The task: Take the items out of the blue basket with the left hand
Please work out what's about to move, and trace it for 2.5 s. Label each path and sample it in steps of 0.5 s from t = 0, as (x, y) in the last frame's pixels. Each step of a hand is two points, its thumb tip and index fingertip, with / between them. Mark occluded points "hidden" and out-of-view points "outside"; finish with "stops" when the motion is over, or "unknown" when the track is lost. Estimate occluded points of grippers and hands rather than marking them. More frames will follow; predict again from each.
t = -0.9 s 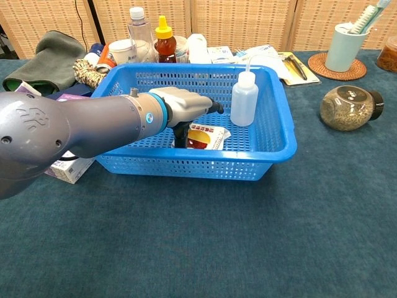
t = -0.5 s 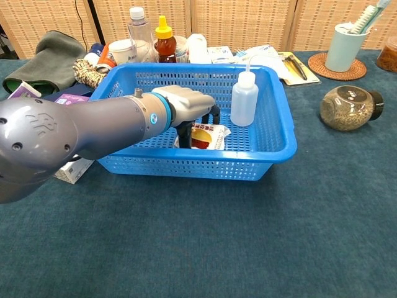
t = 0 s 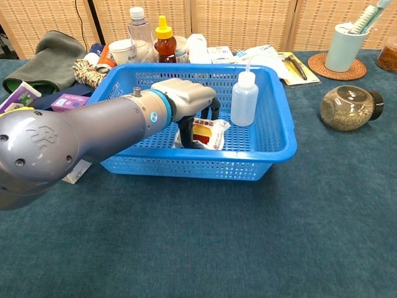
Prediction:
white snack packet with red and yellow print: (201, 135) (189, 90) (124, 79) (52, 95) (12, 139) (9, 176)
five-fingered robot hand: (199, 148)/(214, 121) (184, 103)/(202, 70) (118, 94)/(138, 57) (46, 112)/(64, 73) (7, 140)/(22, 99) outside

